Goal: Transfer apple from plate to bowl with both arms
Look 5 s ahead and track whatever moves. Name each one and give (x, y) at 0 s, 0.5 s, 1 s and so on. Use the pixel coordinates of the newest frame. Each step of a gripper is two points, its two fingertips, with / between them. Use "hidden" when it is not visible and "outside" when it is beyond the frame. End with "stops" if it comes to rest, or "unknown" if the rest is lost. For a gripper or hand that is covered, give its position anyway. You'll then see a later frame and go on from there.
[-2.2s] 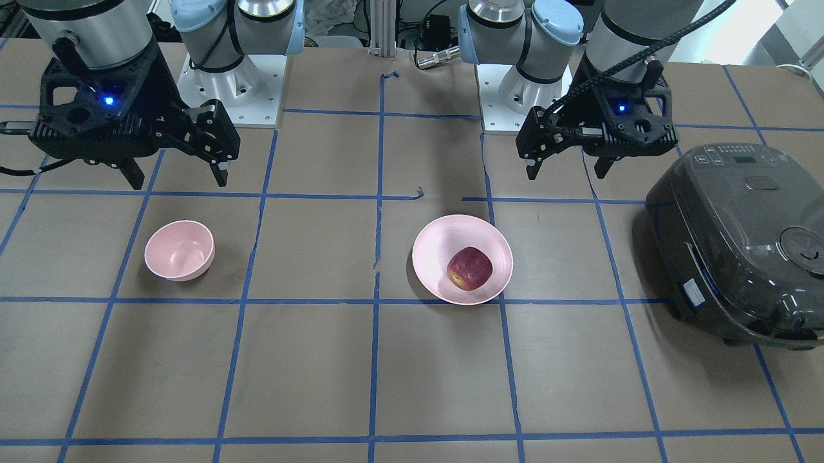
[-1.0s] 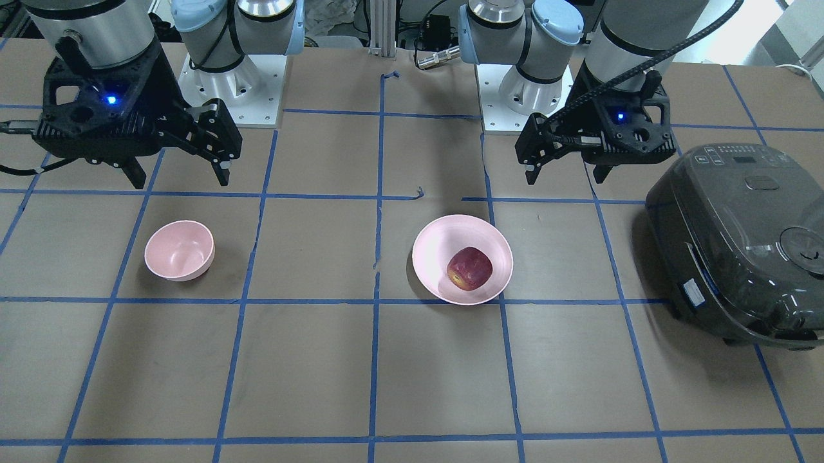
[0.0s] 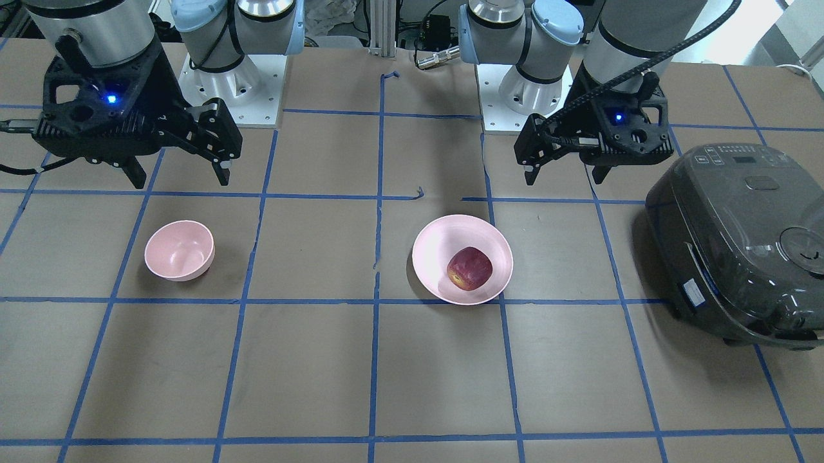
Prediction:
small pink bowl: (179, 251) (179, 251) (179, 251) (179, 251) (179, 251) (179, 251) (189, 252) (208, 254) (234, 254) (266, 252) (297, 250)
robot's left gripper: (593, 180)/(531, 181) (592, 180)/(531, 182) (592, 180)/(531, 182) (580, 187)/(522, 191) (543, 214)/(497, 232) (503, 230)/(467, 255) (491, 251)/(459, 278) (487, 259)/(455, 285) (485, 269)/(459, 285) (494, 276)/(463, 284) (486, 277)/(451, 277)
robot's right gripper: (223, 180)/(146, 183) (224, 180)/(147, 183) (226, 182)/(151, 185) (175, 205)/(104, 202) (139, 237)/(84, 229) (181, 249)/(136, 245) (175, 253)/(156, 252) (174, 254)/(169, 254) (243, 256)/(241, 256) (287, 246)/(284, 246) (300, 248)/(266, 247)

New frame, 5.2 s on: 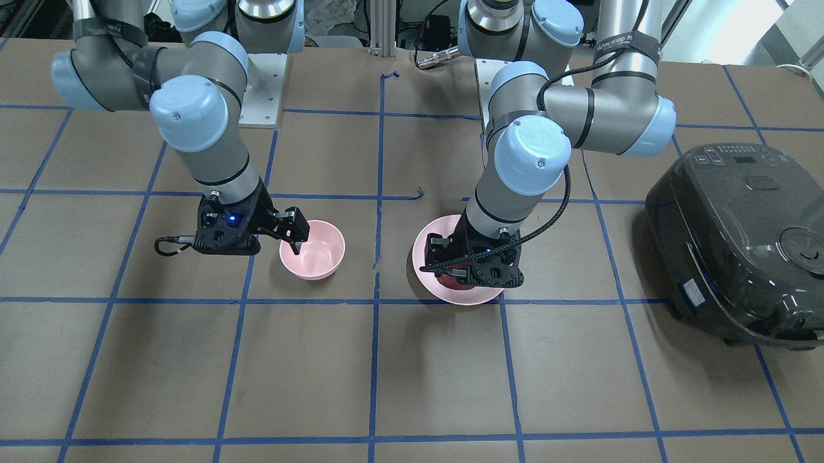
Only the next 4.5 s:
red apple: (458, 270) (395, 259) (335, 248) (315, 242) (312, 248) (310, 255) stops
robot's left gripper: (473, 275)/(438, 274) (405, 266)/(369, 266) (350, 251)/(315, 252) (330, 244)/(296, 245) (335, 244)/(293, 246) (359, 249)/(310, 248) (466, 257)/(415, 253) (564, 210)/(506, 208) (604, 169)/(540, 170) (610, 171)/(546, 174)
robot's right gripper: (295, 250)/(248, 249) (262, 196)/(196, 194) (245, 152)/(175, 148) (204, 164)/(135, 153) (196, 173)/(128, 156) (192, 184)/(124, 165) (194, 186)/(128, 167) (195, 186)/(128, 168) stops

